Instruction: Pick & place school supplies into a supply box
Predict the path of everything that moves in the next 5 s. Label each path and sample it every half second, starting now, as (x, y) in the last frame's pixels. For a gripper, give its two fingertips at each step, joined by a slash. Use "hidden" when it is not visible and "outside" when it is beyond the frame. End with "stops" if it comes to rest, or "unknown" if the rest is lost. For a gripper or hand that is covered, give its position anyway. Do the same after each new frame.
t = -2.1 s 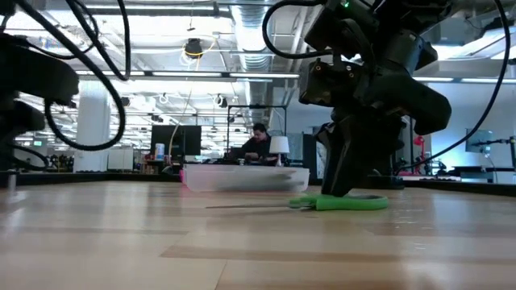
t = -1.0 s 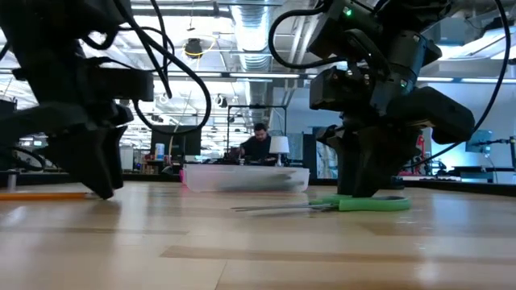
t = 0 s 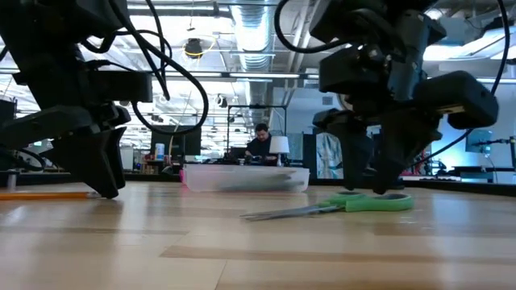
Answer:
green-handled scissors: (343, 205) (340, 205) (338, 203) (334, 201) (335, 201) (334, 201) (334, 200) (333, 200) (329, 194) (318, 182) (300, 157)
robot's right gripper: (375, 192)/(349, 189) (378, 201)/(352, 194) (373, 205)/(347, 197) (373, 205)/(358, 201) (379, 216)/(366, 213) (378, 217)/(368, 214) (373, 211)/(364, 209) (372, 211)/(363, 208) (366, 200)/(359, 198) (352, 187)/(345, 185) (331, 163)/(327, 162)

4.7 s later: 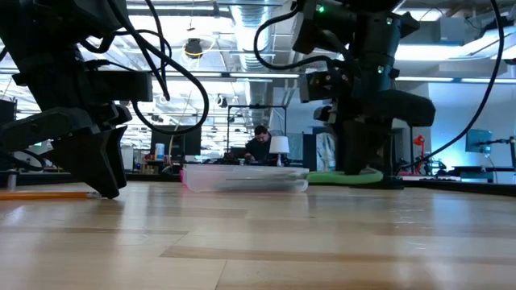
green-handled scissors: (313, 176) (291, 144) (276, 146) (264, 157) (259, 167) (264, 174) stops
robot's left gripper: (123, 187)/(116, 196) (123, 187)/(116, 196) (123, 187)/(115, 196) (123, 187)/(115, 196) (123, 186)/(115, 196) (123, 186)/(115, 196) (123, 186)/(115, 196) (124, 186)/(116, 196) (126, 185)/(119, 194) (148, 172)/(140, 181) (97, 182)/(85, 189)
robot's right gripper: (347, 180)/(341, 178) (310, 150)/(307, 149) (276, 136)/(277, 136) (273, 160)/(273, 158) (280, 173)/(280, 170) (286, 175)/(285, 172) (277, 166)/(276, 160) (283, 135)/(280, 131) (314, 85)/(305, 85) (342, 60)/(333, 63) (354, 65)/(341, 67)

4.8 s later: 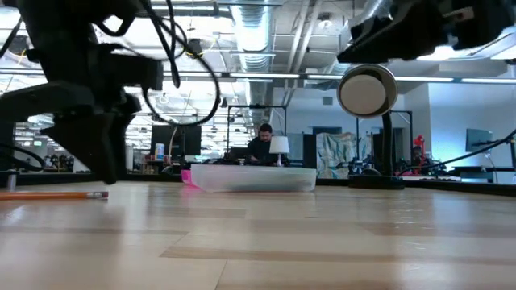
robot's left gripper: (126, 174)/(116, 182) (72, 188)/(59, 193) (85, 190)/(77, 193) (70, 205)/(62, 209) (55, 207)/(45, 211) (57, 208)/(50, 211) (57, 208)/(49, 212) (67, 208)/(60, 211) stops
robot's right gripper: (350, 55)/(338, 58) (356, 64)/(343, 67) (375, 44)/(358, 48) stops

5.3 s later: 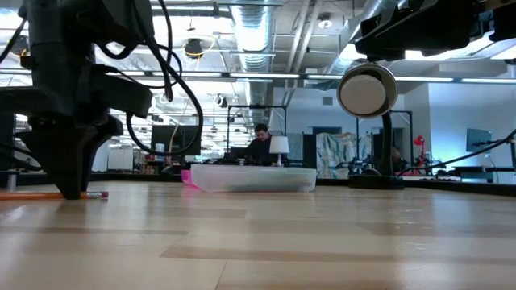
orange pencil: (38, 196) (38, 196) (34, 195) (34, 195) (34, 195) (36, 194) (80, 170) (125, 147) (219, 108) (245, 118) (254, 140)
robot's left gripper: (67, 203)/(62, 205) (82, 191)/(81, 191) (79, 191)/(70, 194) (60, 203)/(54, 205) (62, 204)/(61, 204) (75, 197)/(74, 197) (102, 189)/(101, 190) (177, 140)/(176, 140) (254, 90)/(254, 90) (272, 92)/(273, 92) (270, 139)/(271, 138)
robot's right gripper: (375, 43)/(357, 48) (375, 43)/(357, 48) (375, 45)/(358, 50) (375, 45)/(358, 50) (375, 45)/(358, 50) (375, 45)/(358, 50) (376, 46)/(358, 51) (376, 46)/(358, 51) (378, 51)/(360, 55) (378, 53)/(360, 57) (379, 59)/(361, 63)

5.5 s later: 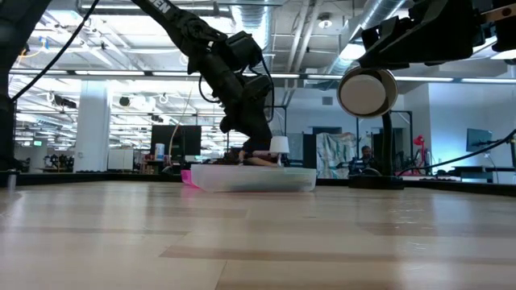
orange pencil: (262, 162) (310, 180) (350, 195) (354, 195) (354, 195) (361, 195) (369, 194) (376, 195) (382, 196) (372, 185) (300, 125)
robot's left gripper: (265, 143)/(269, 139) (236, 155)/(240, 155) (248, 153)/(250, 152) (230, 159)/(226, 157) (196, 106)/(188, 106) (132, 71)/(125, 72) (110, 66)/(103, 66) stops
robot's right gripper: (379, 59)/(361, 63) (366, 76)/(351, 79) (334, 123)/(332, 124) (324, 162)/(325, 162) (328, 187)/(330, 184) (342, 198)/(345, 196) (371, 199)/(371, 199) (389, 203)/(389, 203) (398, 205)/(398, 205) (398, 200)/(398, 200) (313, 132)/(313, 132)

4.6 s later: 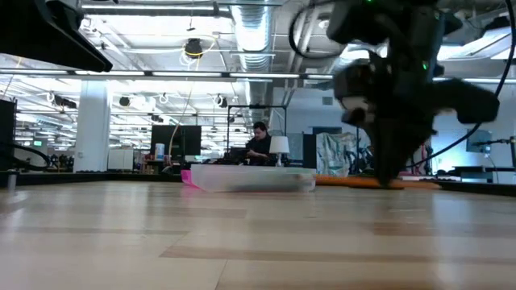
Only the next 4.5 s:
green-handled scissors: (264, 174) (264, 174) (264, 174) (266, 174) (271, 171) stops
orange pencil: (368, 182) (293, 129) (262, 148) (251, 160) (251, 167) stops
robot's left gripper: (111, 68)/(104, 68) (111, 68)/(104, 68) (111, 68)/(104, 69) (110, 69)/(103, 70) (114, 65)/(109, 66) (134, 91)/(135, 94) (135, 93)/(137, 97) stops
robot's right gripper: (385, 188)/(385, 188) (296, 123)/(296, 123) (268, 153)/(268, 153) (255, 161)/(255, 159) (261, 151)/(261, 148) (237, 127)/(238, 125) (234, 149)/(239, 150) (229, 155)/(233, 156) (236, 161)/(239, 162) (240, 167)/(241, 167)

